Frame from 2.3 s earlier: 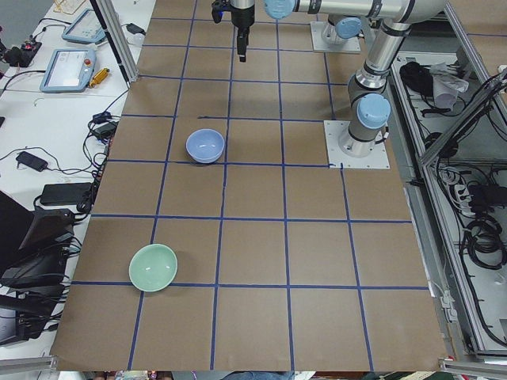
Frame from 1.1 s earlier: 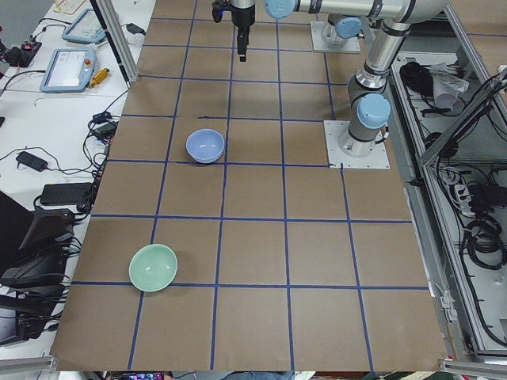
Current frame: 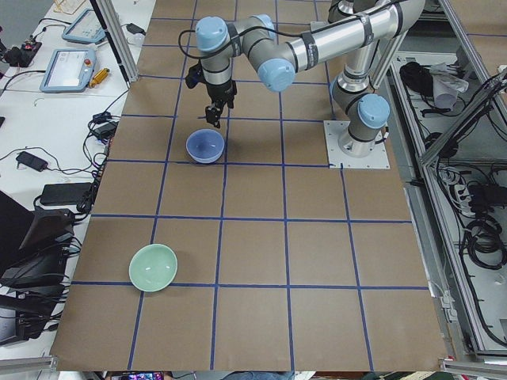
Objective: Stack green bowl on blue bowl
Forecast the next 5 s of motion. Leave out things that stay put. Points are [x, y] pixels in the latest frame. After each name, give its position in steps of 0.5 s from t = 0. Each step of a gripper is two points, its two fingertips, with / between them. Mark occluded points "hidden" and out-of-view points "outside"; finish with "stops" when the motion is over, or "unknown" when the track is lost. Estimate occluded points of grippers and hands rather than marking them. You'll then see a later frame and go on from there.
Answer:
robot's left gripper: [218, 127]/[231, 109] [204, 181]/[223, 165] [178, 230]/[203, 217] [174, 257]/[201, 250] [170, 266]/[197, 262] [170, 267]/[197, 265] [174, 267]/[191, 266] [181, 267]/[182, 267] stops

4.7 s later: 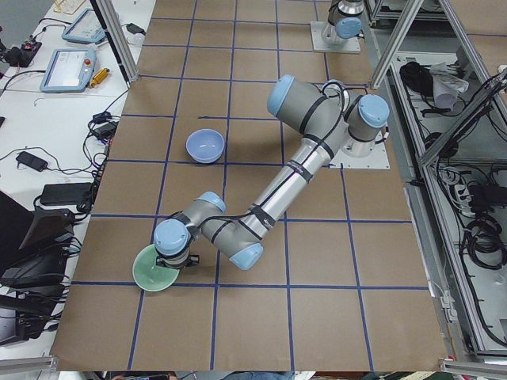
green bowl: [156, 268] [153, 261] [150, 253] [165, 204] [179, 157] [200, 134] [204, 135] [205, 139] stops
robot's left gripper: [180, 267]/[181, 266] [180, 266]/[181, 266] [174, 254]/[176, 254] [179, 208]/[180, 208] [202, 161]/[203, 161] [222, 134]/[223, 134] [223, 137]/[224, 137] [222, 138]/[227, 138] [214, 125]/[235, 124] [218, 93]/[239, 86] [228, 70]/[244, 58]

